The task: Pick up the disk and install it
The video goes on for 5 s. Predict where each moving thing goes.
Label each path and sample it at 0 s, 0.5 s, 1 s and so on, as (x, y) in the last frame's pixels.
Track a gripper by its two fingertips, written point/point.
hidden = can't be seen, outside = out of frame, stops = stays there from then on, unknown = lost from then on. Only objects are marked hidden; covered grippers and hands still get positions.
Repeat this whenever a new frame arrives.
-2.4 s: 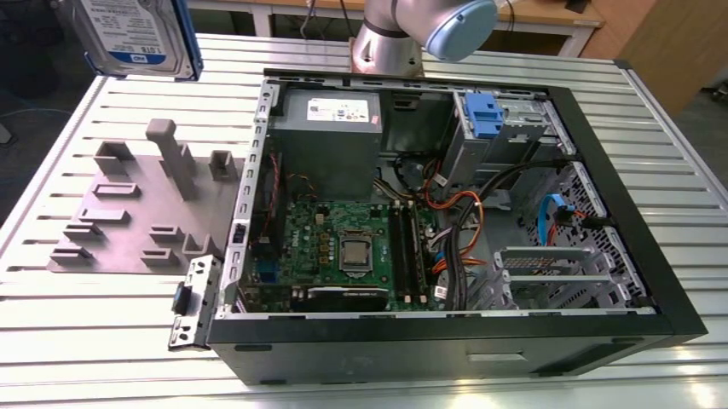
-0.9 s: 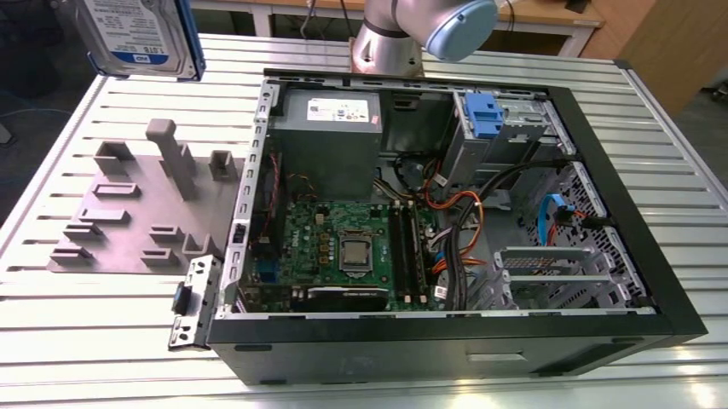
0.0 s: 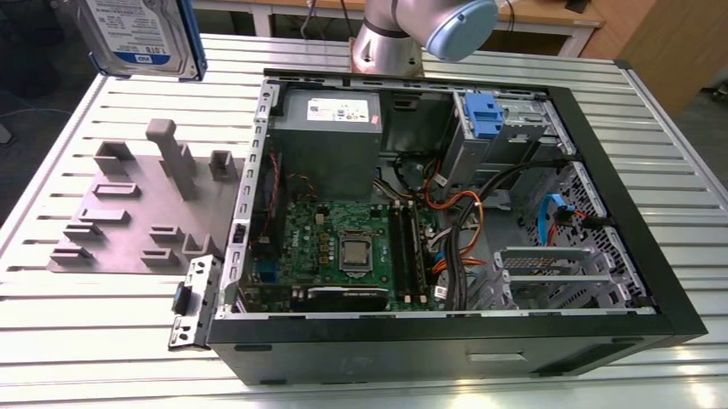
hard disk in blue caddy: (131, 11) (135, 12) (138, 13) (138, 13) (138, 14) (138, 14) (139, 15) (143, 16) (153, 17) (161, 18) (169, 18)

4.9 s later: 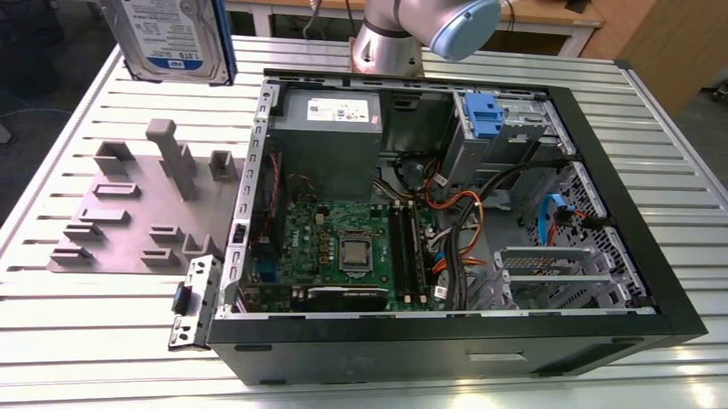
hard disk in blue caddy: (167, 18) (168, 21) (178, 24) (196, 26) (203, 26) (211, 27) (218, 27) (223, 28) (222, 31) stops

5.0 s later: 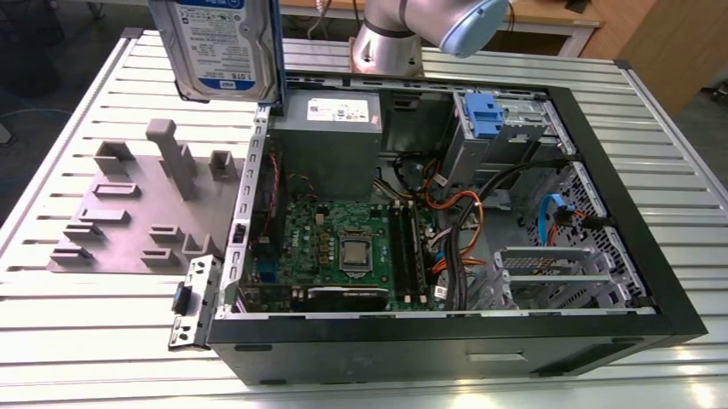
hard disk in blue caddy: (221, 35) (223, 36) (228, 37) (232, 38) (236, 38) (240, 38) (245, 39) (256, 39) (265, 40) (274, 41) (284, 42)
robot gripper: outside outside outside (175, 2)/(180, 0) (180, 3)/(184, 0) (184, 4)/(189, 0) (189, 5)/(193, 0) (202, 5)/(206, 0) (213, 7)/(216, 0) (224, 8)/(227, 0) (235, 9)/(239, 0)

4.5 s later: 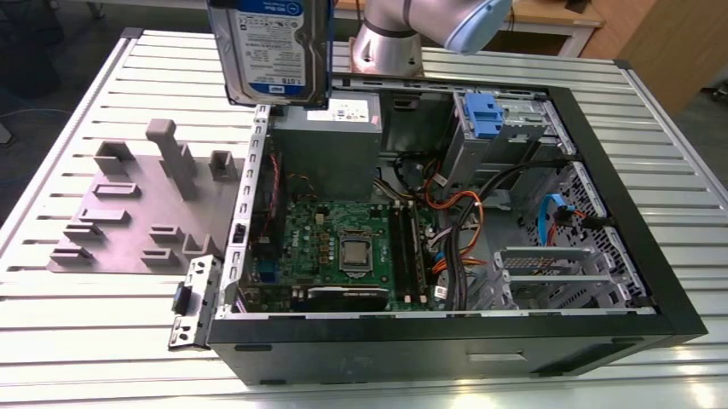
hard disk in blue caddy: (274, 41) (284, 42) (294, 42) (303, 43) (306, 46) (307, 50) (313, 53) (324, 55) (340, 55) (348, 56) (349, 56)
robot gripper: (224, 8)/(227, 0) (235, 9)/(239, 0) (247, 9)/(250, 0) (257, 10)/(260, 1) (261, 14)/(264, 4) (262, 18)/(265, 8) (268, 22)/(271, 12) (280, 24)/(282, 14) (299, 26)/(300, 15) (307, 26)/(308, 16) (309, 27)/(310, 17)

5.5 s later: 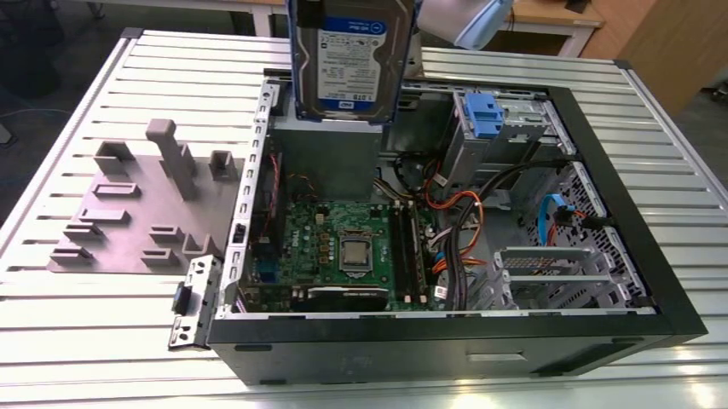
hard disk in blue caddy: (350, 57) (355, 60) (361, 64) (366, 67) (371, 70) (383, 73) (393, 74) (399, 75) stops
robot gripper: (311, 27)/(312, 17) (315, 32)/(316, 21) (320, 36)/(321, 26) (325, 41)/(326, 30) (330, 45)/(331, 34) (345, 49)/(345, 37) (356, 51)/(356, 40) (364, 53)/(364, 42) stops

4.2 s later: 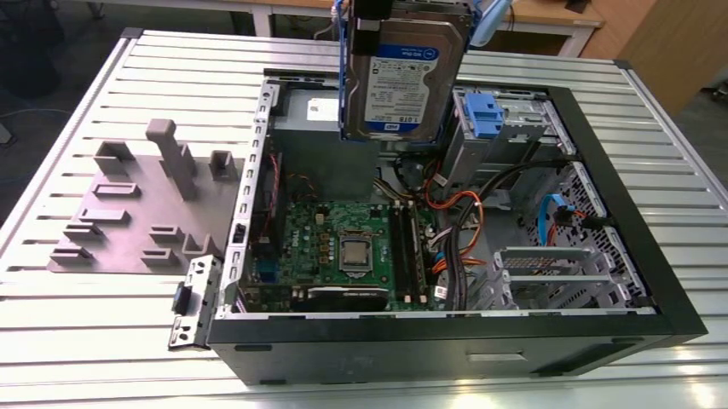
hard disk in blue caddy: (400, 76) (401, 77) (402, 78) (405, 85) (417, 86) (420, 86) stops
robot gripper: (365, 53)/(365, 42) (365, 55)/(365, 44) (365, 57)/(365, 45) (368, 64)/(368, 53) (383, 67)/(382, 55) (386, 67)/(384, 56) stops

